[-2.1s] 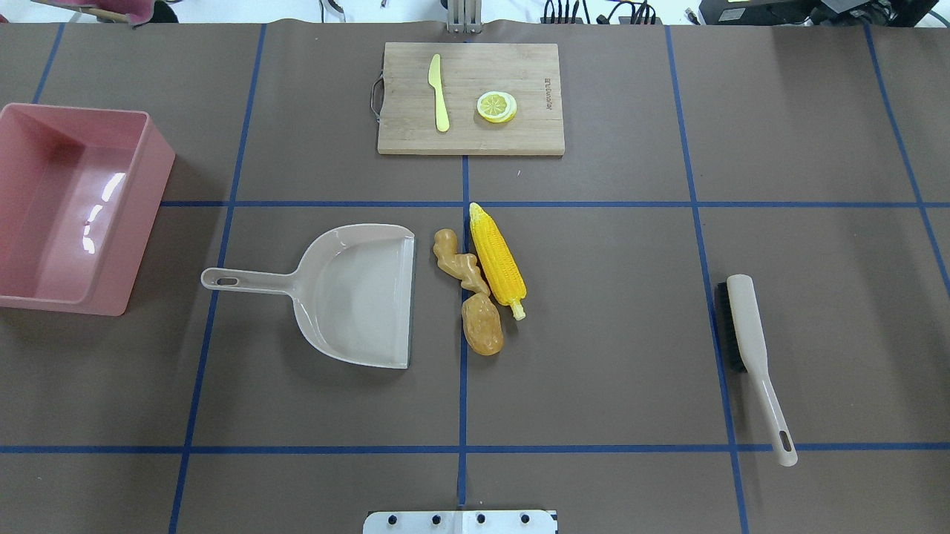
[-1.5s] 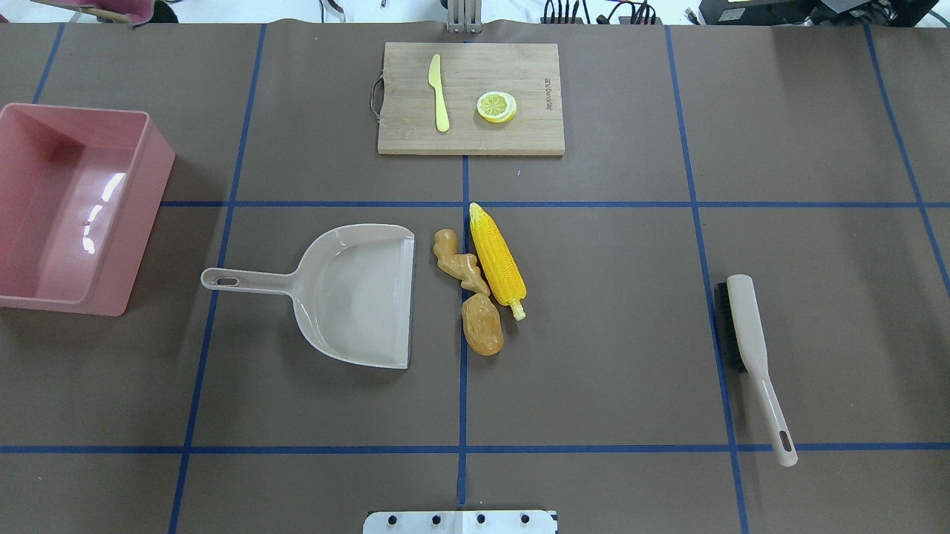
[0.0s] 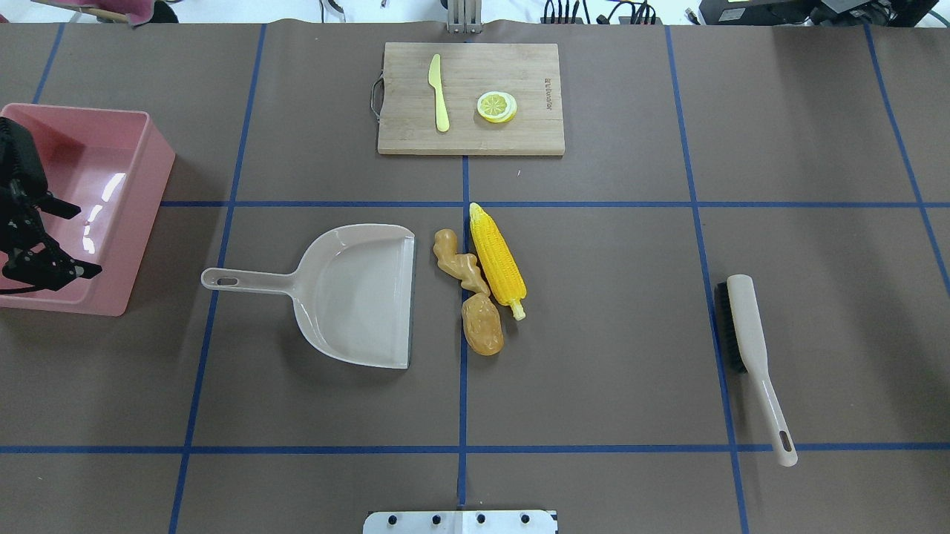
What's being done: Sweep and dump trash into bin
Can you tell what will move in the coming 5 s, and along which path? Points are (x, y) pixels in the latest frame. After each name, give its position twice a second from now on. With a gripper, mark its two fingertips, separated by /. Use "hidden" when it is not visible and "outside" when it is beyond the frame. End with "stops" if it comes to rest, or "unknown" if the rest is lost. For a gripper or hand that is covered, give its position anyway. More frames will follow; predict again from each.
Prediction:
beige hand brush with black bristles: (753, 357) (753, 357) (753, 357) (753, 357) (753, 357) (753, 357) (753, 357) (755, 355) (721, 309) (681, 257) (625, 246)
robot's left gripper: (83, 219)/(100, 272) (158, 220)/(164, 275) (184, 224)/(178, 280) (185, 228)/(178, 286) (188, 236)/(181, 292) (234, 250)/(228, 304) (251, 262)/(244, 315) stops
robot's right gripper: outside (850, 209)/(906, 216) (785, 299)/(843, 305) (747, 371)/(806, 376) (745, 407)/(804, 408) (739, 419)/(796, 417) (746, 415)/(784, 415) (753, 414)/(770, 414) (750, 385)/(767, 386) (693, 312)/(710, 311) (628, 299)/(646, 296)

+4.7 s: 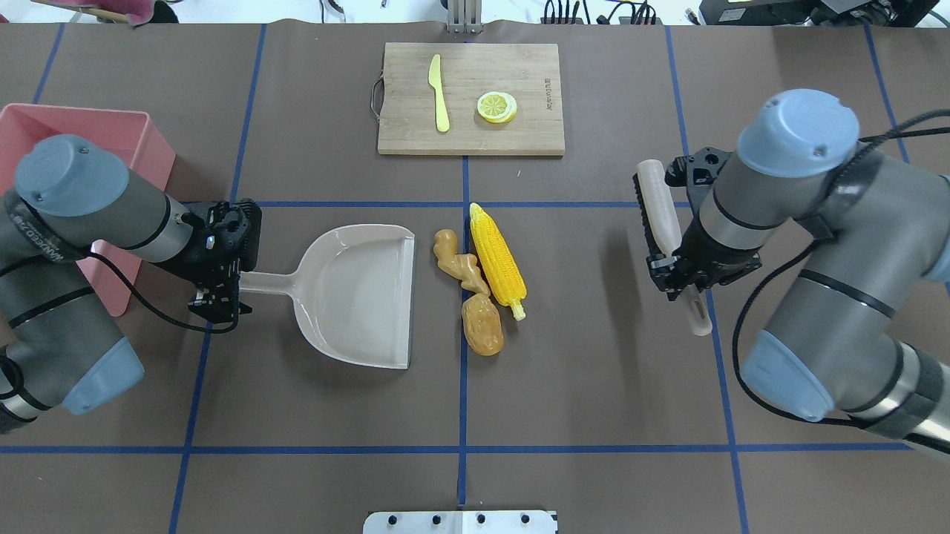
beige hand brush with black bristles: (668, 240) (604, 248) (567, 284) (545, 298) (519, 296) (499, 294) (487, 294) (468, 297) (442, 299) (422, 291) (402, 284)
yellow corn cob: (497, 260) (497, 260) (497, 260) (497, 260) (485, 260) (471, 260) (459, 262) (440, 264) (417, 269) (408, 276) (399, 283)
tan ginger root: (459, 263) (459, 263) (459, 263) (459, 263) (452, 264) (440, 265) (428, 266) (408, 268) (384, 269) (372, 268) (361, 266)
brown potato: (482, 325) (482, 325) (482, 325) (482, 325) (477, 328) (465, 334) (455, 340) (437, 346) (419, 350) stops
robot's right gripper: (671, 299)/(688, 297) (609, 304)/(626, 301) (572, 337)/(589, 333) (546, 351)/(563, 347) (525, 349)/(541, 346) (502, 342)/(518, 340) (489, 341)/(505, 338) (467, 348)/(483, 346) (428, 351)/(444, 351) (387, 340)/(404, 342) (363, 329)/(379, 335)

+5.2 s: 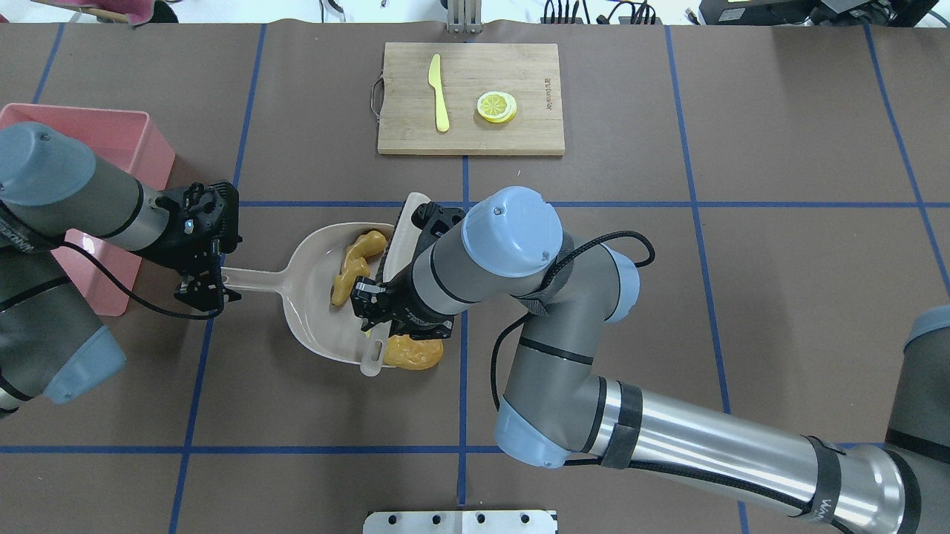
beige hand brush with black bristles: (393, 280) (456, 274) (521, 291) (518, 292) (468, 306) (417, 319) (376, 325) (373, 309) (403, 320) (419, 390) (415, 427)
yellow corn cob: (395, 286) (414, 298) (422, 294) (422, 294) (391, 301) (359, 308) (335, 312) (334, 307) (341, 306) stops
robot's right gripper: (363, 327)/(380, 333) (424, 322)/(441, 327) (514, 346)/(531, 347) (515, 345)/(532, 344) (482, 348)/(499, 346) (409, 377)/(426, 377) (352, 379)/(370, 381) (344, 358)/(362, 361) (382, 361)/(399, 367) (394, 435)/(411, 443) (396, 481)/(413, 490)

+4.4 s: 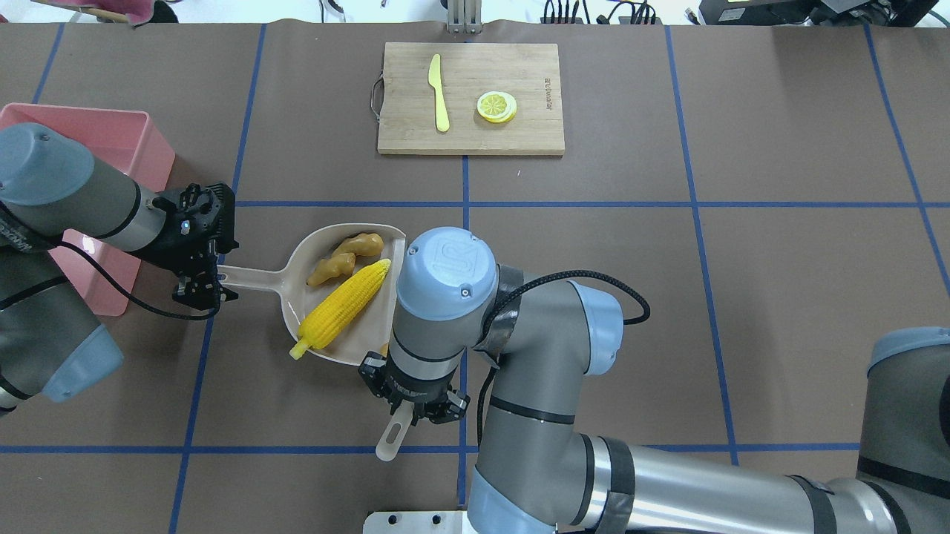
beige dustpan: (325, 292) (325, 292) (325, 292) (325, 292) (325, 292) (321, 291) (314, 288) (313, 286) (314, 274) stops
beige hand brush with black bristles: (422, 369) (415, 425) (411, 426) (401, 409) (391, 391) (374, 373) (359, 355) (360, 333) (403, 307) (442, 294) (484, 305)
yellow corn cob: (343, 307) (343, 307) (343, 307) (343, 307) (343, 307) (335, 303) (321, 298) (323, 294) (349, 267) (352, 260) (350, 257)
tan ginger root: (344, 260) (344, 260) (344, 260) (344, 260) (344, 260) (341, 258) (332, 254) (332, 253) (330, 246) stops
brown potato: (411, 350) hidden hidden hidden hidden (364, 316) (348, 313) (344, 311) hidden (399, 277) (403, 280)
robot's left gripper: (242, 255)/(239, 298) (244, 259)/(241, 302) (244, 259)/(241, 301) (243, 260)/(240, 301) (243, 261)/(240, 300) (242, 261)/(240, 298) (243, 263)/(240, 296) (242, 267)/(240, 293) (242, 279)/(241, 281) stops
robot's right gripper: (394, 415)/(411, 423) (395, 479)/(412, 487) (390, 478)/(407, 487) (375, 458)/(392, 466) (360, 429)/(376, 437) (338, 414)/(355, 421) (322, 406)/(340, 413) (318, 384)/(336, 391) (359, 359)/(378, 367) (409, 342)/(427, 351) (454, 359)/(471, 366)

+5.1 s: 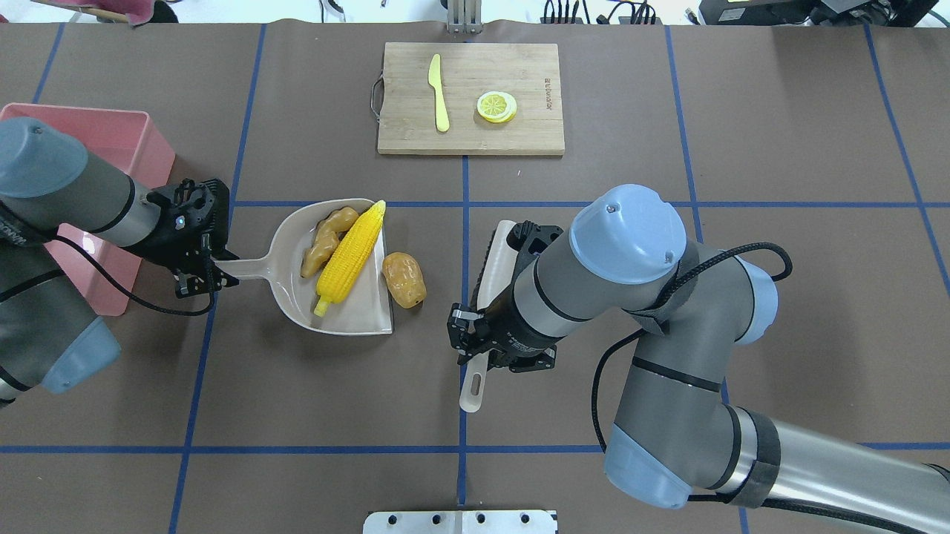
beige dustpan: (313, 267) (316, 264) (321, 255) (321, 255) (321, 255) (323, 254) (326, 254) (326, 250) (324, 244) stops
beige hand brush with black bristles: (490, 309) (481, 328) (448, 346) (423, 357) (408, 359) (396, 360) (413, 351) (446, 319) (463, 283) (455, 265) (437, 265)
yellow corn cob: (350, 257) (354, 253) (355, 245) (355, 245) (356, 245) (359, 244) (361, 243) (361, 239) (359, 232) stops
tan ginger root: (327, 240) (328, 238) (328, 231) (328, 231) (329, 231) (332, 230) (335, 229) (334, 225) (332, 219) stops
brown potato: (404, 280) (404, 279) (406, 274) (396, 269) (391, 262) (390, 259) (393, 259) (394, 260) (395, 259) (396, 258) (388, 261)
robot's left gripper: (241, 276)/(241, 277) (243, 273)/(242, 274) (246, 271)/(246, 272) (247, 272)/(247, 273) (248, 271)/(248, 273) (251, 269)/(251, 270) (254, 266)/(254, 267) (253, 264)/(253, 265) stops
robot's right gripper: (461, 362)/(478, 368) (462, 382)/(480, 386) (435, 397)/(452, 399) (409, 406)/(427, 407) (389, 411)/(407, 411) (372, 409)/(390, 410) (380, 416)/(400, 417) (447, 382)/(466, 381) (473, 342)/(489, 338) (463, 317)/(478, 312) (447, 307)/(462, 303)

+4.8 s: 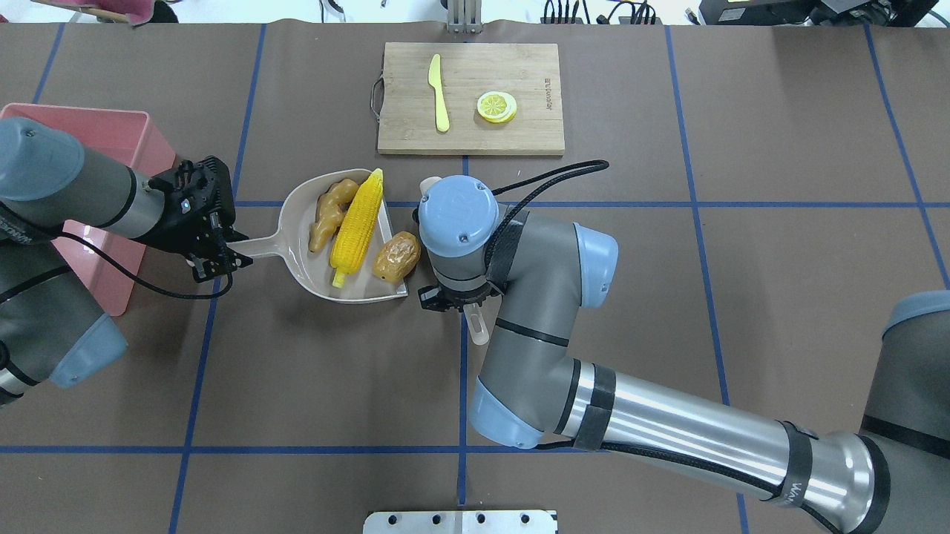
beige dustpan: (324, 239) (324, 238) (324, 236) (325, 235) (331, 234) (337, 232) (341, 227) (332, 199) (299, 149) (190, 126) (71, 146)
beige hand brush with black bristles: (450, 260) (418, 272) (386, 289) (376, 295) (401, 281) (464, 261) (586, 237) (675, 228) (775, 228) (825, 268) (818, 279)
yellow corn cob: (358, 225) (355, 225) (347, 223) (348, 224) (355, 223) (361, 221) (366, 214) (359, 188) (329, 137) (221, 111) (90, 129)
tan ginger root: (331, 214) (329, 212) (325, 209) (326, 209) (332, 207) (337, 205) (342, 200) (334, 174) (302, 127) (193, 99) (65, 112)
brown potato: (396, 258) (376, 264) (349, 270) (345, 272) (357, 268) (367, 265) (371, 260) (367, 230) (343, 177) (245, 145) (113, 165)
robot's left gripper: (253, 256)/(253, 257) (254, 256)/(254, 258) (255, 255)/(255, 256) (257, 254)/(257, 255) (263, 251)/(263, 252) (268, 248)/(268, 249) (271, 245)/(271, 246) (261, 217)/(261, 218) (220, 167)/(220, 168) (96, 142)/(96, 143) outside
robot's right gripper: (458, 309)/(473, 304) (424, 318)/(439, 315) (381, 340)/(397, 338) (357, 355)/(374, 353) (358, 364)/(378, 361) (452, 332)/(472, 330) (582, 304)/(602, 303) (675, 296)/(694, 293) (784, 299)/(803, 296) (836, 332)/(852, 331) (831, 339)/(846, 337)

